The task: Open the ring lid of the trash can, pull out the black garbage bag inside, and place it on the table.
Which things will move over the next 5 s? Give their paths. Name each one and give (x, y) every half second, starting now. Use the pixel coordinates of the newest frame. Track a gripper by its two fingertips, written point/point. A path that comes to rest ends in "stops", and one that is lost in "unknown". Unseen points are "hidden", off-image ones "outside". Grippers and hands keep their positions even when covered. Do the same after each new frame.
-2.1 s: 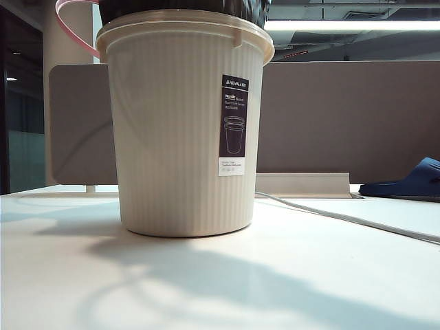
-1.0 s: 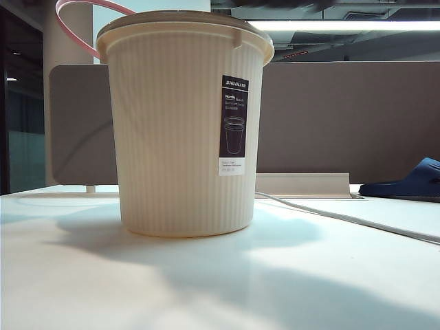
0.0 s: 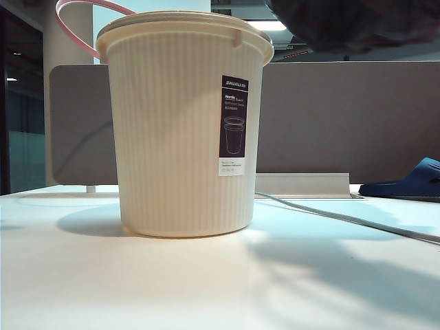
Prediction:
black garbage bag: (357, 19) (368, 29) (359, 32) (365, 32) (375, 38) (376, 64) (358, 94) (374, 113) (372, 123) (367, 132) (361, 139)

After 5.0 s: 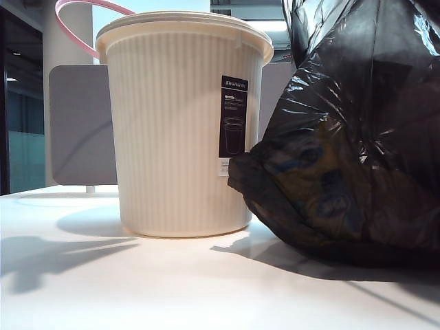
black garbage bag: (361, 139) (361, 140) (361, 141) (361, 141) (358, 150) (357, 155) stops

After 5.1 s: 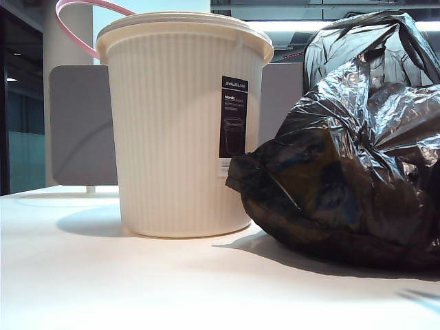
robot's left gripper: outside outside (29, 42)/(36, 25) (33, 73)/(41, 61) (37, 96)/(39, 94) (40, 135)/(42, 133) (26, 138)/(29, 137) (38, 140)/(39, 139) outside outside outside
robot's right gripper: outside outside (426, 21)/(427, 23) (422, 66)/(423, 67) (420, 117)/(420, 118) (423, 135)/(424, 135) (426, 157)/(427, 157) (426, 157)/(427, 157) outside outside outside

